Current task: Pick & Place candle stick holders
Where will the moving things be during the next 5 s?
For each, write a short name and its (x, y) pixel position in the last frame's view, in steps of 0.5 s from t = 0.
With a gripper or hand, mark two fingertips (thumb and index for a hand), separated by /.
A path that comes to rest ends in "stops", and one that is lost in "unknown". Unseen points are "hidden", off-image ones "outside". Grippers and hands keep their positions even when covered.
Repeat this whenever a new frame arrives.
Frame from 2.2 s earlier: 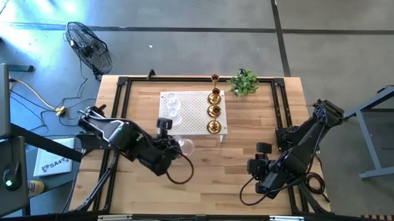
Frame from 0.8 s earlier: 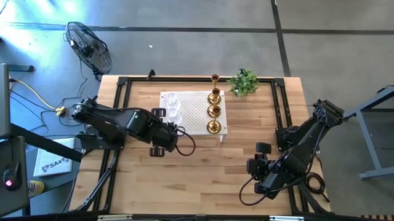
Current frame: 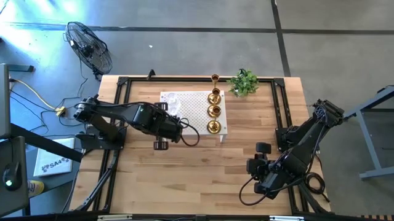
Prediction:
robot's left gripper: (168, 127)/(168, 127) (168, 126)/(168, 127) (168, 124)/(168, 124) (168, 125)/(168, 125) (168, 126)/(168, 126) (168, 125)/(168, 127) (168, 124)/(168, 126) (168, 123)/(168, 125) (168, 121)/(168, 127) stops

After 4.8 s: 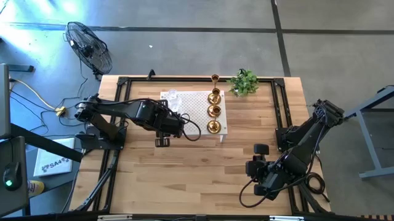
robot's left gripper: (168, 120)/(169, 128) (174, 114)/(175, 123) (157, 132)/(156, 137) (130, 130)/(130, 130) (130, 125)/(130, 125) (132, 134)/(132, 134) (138, 147)/(138, 147) (144, 151)/(144, 151) (145, 152)/(145, 152) (144, 154)/(144, 154) (149, 147)/(149, 147)
robot's right gripper: (248, 172)/(248, 165) (248, 172)/(248, 165) (236, 175)/(234, 169) (226, 172)/(226, 172) (262, 154)/(262, 154) (282, 140)/(282, 140) (271, 149)/(271, 149) (262, 153)/(262, 153) (256, 150)/(256, 150) (252, 147)/(252, 147) (251, 141)/(251, 141)

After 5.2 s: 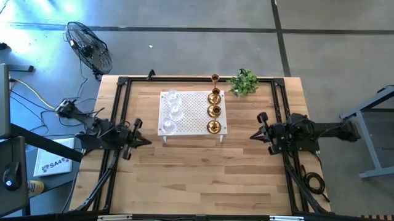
human hand: outside outside outside outside outside outside outside outside (0, 182)/(3, 170) (0, 174)/(6, 165) (0, 174)/(9, 166)
robot's left gripper: (152, 145)/(152, 145) (156, 133)/(156, 133) (156, 125)/(156, 125) (156, 122)/(156, 122) stops
robot's right gripper: (250, 138)/(250, 138) (247, 131)/(247, 131) (246, 125)/(246, 125) stops

